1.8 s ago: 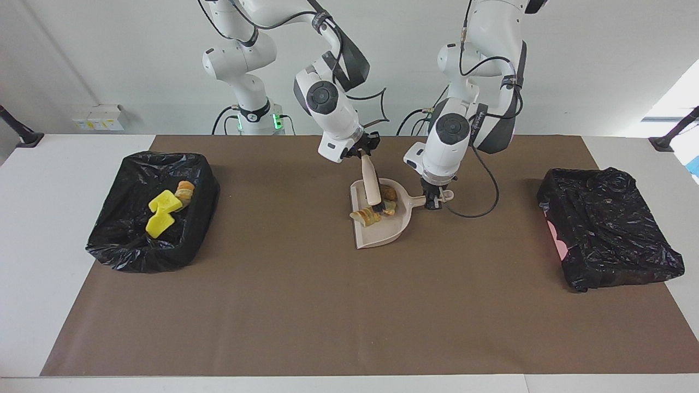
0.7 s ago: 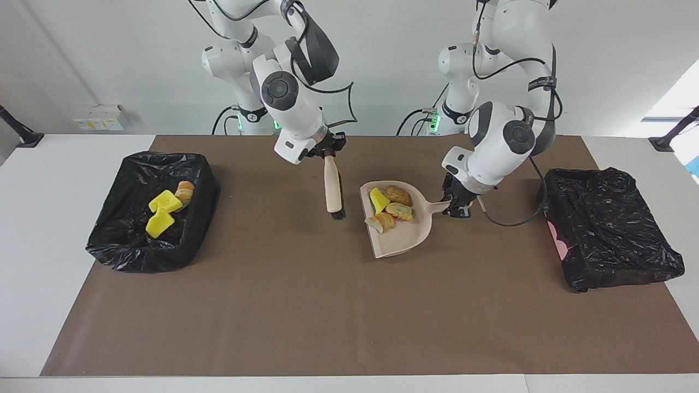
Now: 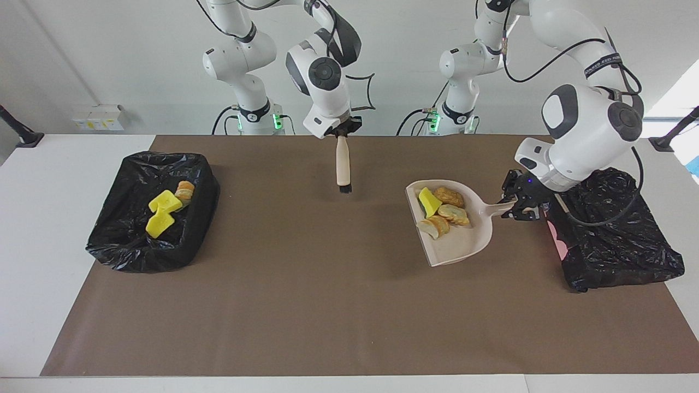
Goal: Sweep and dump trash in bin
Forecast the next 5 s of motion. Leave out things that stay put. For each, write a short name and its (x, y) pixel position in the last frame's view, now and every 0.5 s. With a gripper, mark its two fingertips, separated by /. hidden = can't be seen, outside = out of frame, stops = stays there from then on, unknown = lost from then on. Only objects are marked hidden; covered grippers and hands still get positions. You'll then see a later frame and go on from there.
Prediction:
beige dustpan: (454, 221) (488, 221) (533, 212) (555, 209) (584, 204) (614, 199) (637, 194) (652, 201) (668, 197) (651, 199) (619, 206)
beige hand brush: (343, 162) (352, 156) (363, 154) stops
yellow wedge piece: (429, 201) (463, 202) (507, 195) (528, 192) (555, 187) (583, 183) (604, 180) (594, 197) (587, 207) (585, 209) hidden
brown bread roll: (449, 196) (483, 196) (527, 189) (548, 186) (575, 180) (604, 174) (627, 170) (621, 183) (608, 189) hidden hidden
pale oval food piece: (453, 214) (487, 214) (532, 207) (554, 203) (582, 198) (612, 192) (634, 188) (635, 199) (615, 212) hidden hidden
golden pastry chunk: (434, 226) (468, 227) (514, 220) (537, 216) (565, 211) (594, 207) (615, 204) (615, 219) (603, 241) (596, 251) (596, 251)
robot's left gripper: (510, 207)/(514, 217) (549, 206)/(553, 216) (590, 198)/(595, 208) (618, 190)/(623, 200) (655, 179)/(662, 188) (679, 174)/(686, 183) outside outside outside outside (648, 163)/(659, 171)
robot's right gripper: (339, 135)/(347, 135) (352, 133)/(359, 133) (362, 139)/(369, 138) (354, 141)/(379, 139) (314, 152)/(344, 152) (241, 153)/(276, 153) (189, 153)/(226, 154) (167, 145)/(205, 148) (160, 149)/(199, 152) stops

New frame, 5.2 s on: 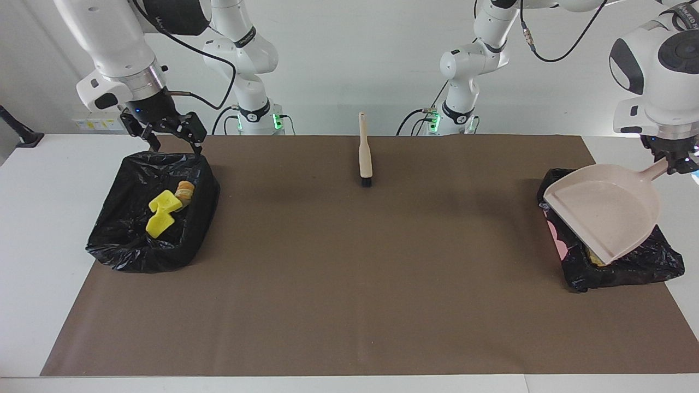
beige dustpan: (607, 210) (548, 220) (493, 229) (447, 235) (392, 245) (365, 248) stops
robot's left gripper: (609, 166)/(621, 173) (542, 172)/(555, 176) (484, 179)/(496, 182) (436, 186)/(446, 188) (378, 205)/(388, 207) (360, 204)/(370, 205) (363, 205)/(389, 206) (420, 220)/(451, 222) (476, 217)/(510, 218) (501, 190)/(538, 193) (510, 177)/(548, 180)

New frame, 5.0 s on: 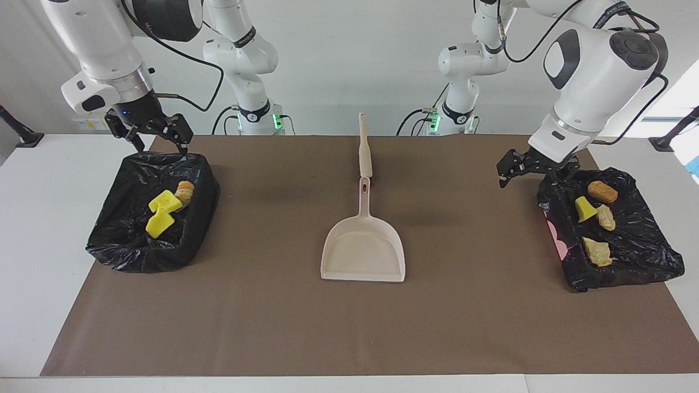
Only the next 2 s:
robot's left gripper: (509, 178)/(546, 182) (528, 153)/(569, 156) (533, 142)/(573, 146) stops

